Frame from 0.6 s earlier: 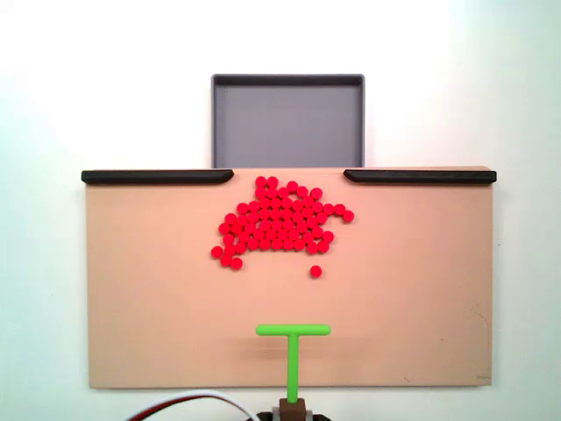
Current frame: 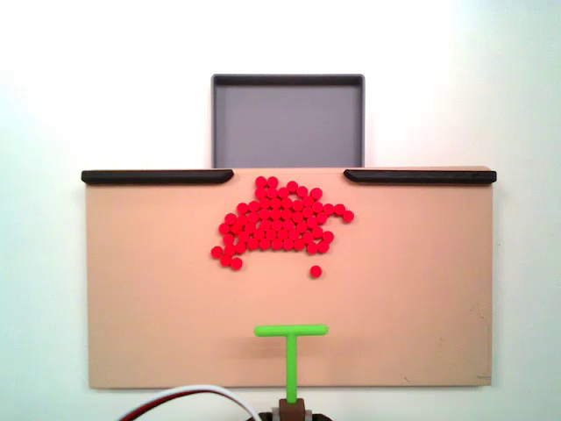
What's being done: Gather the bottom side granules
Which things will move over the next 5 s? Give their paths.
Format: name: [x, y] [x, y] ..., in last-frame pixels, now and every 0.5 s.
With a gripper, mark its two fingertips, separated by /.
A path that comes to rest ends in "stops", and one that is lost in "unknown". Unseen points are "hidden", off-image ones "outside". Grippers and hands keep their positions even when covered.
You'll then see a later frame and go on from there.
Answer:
green T-shaped pusher: [292, 382] [291, 382] [292, 382] [292, 382] [289, 382] [305, 382] [320, 379] [327, 365] [318, 361] [316, 356] [315, 353]
black robot gripper: [273, 413]/[311, 415] [273, 413]/[311, 415] [273, 413]/[311, 415] [275, 413]/[312, 415] [271, 414]/[309, 414] [288, 413]/[325, 413] [303, 409]/[340, 410] [311, 395]/[347, 396] [301, 388]/[336, 390] [299, 381]/[334, 383] [299, 378]/[333, 379]

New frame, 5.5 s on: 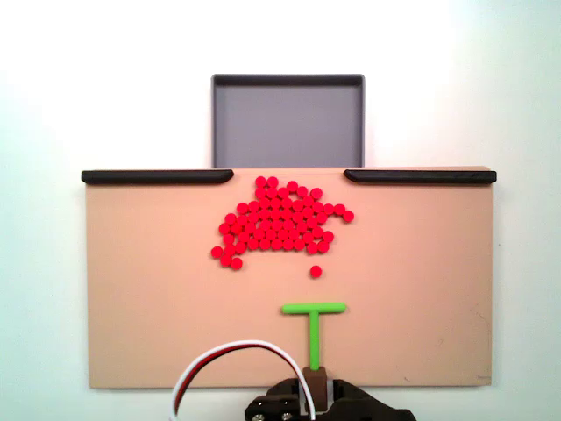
green T-shaped pusher: [315, 355] [314, 350] [314, 342] [316, 329] [317, 315] [316, 305] [314, 301] [314, 339] [282, 339] [272, 339] [280, 339]
red granule: [316, 272] [316, 272] [316, 272] [316, 270] [317, 259] [318, 248] [318, 239] stops
black robot gripper: [299, 380]/[332, 381] [299, 374]/[332, 374] [300, 368]/[333, 368] [301, 354]/[334, 354] [303, 339]/[336, 339] [301, 328]/[335, 328] [299, 325]/[332, 326] [296, 364]/[331, 366] [262, 367]/[299, 369] [254, 366]/[290, 368] [262, 366]/[298, 367]

